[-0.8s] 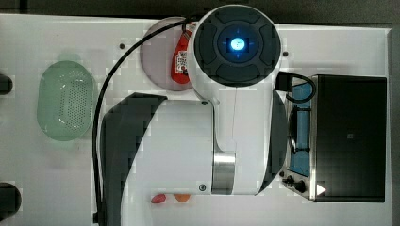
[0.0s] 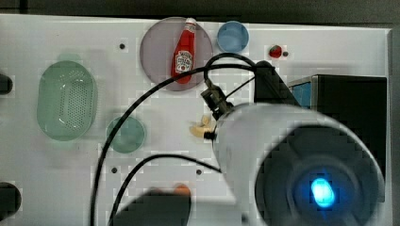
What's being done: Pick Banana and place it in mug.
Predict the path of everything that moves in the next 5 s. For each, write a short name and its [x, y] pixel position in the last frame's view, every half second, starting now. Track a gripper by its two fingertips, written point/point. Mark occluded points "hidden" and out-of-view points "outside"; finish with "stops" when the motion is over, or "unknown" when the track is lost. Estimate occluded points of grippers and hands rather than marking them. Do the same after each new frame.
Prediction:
peeled yellow toy banana: [204, 129] [204, 129] [204, 129] [204, 129] [205, 130] [206, 132] [206, 128] [206, 121] [170, 129] [132, 138] hidden
gripper: [244, 144]/[217, 106] [220, 146]/[201, 120] [220, 152]/[205, 130] [220, 147]/[206, 126] [212, 144]/[202, 132] [211, 138]/[204, 129] [223, 143]/[216, 132] [217, 136]/[208, 122] [150, 148]/[140, 136] [103, 160]/[95, 150] [113, 152]/[107, 142]

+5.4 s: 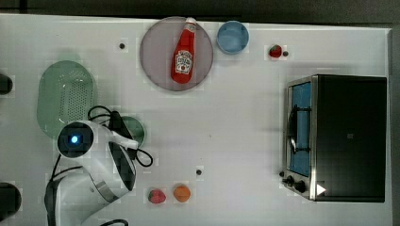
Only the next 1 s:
gripper: [123, 157]/[115, 142] [118, 156]/[105, 130] [132, 148]/[118, 118]

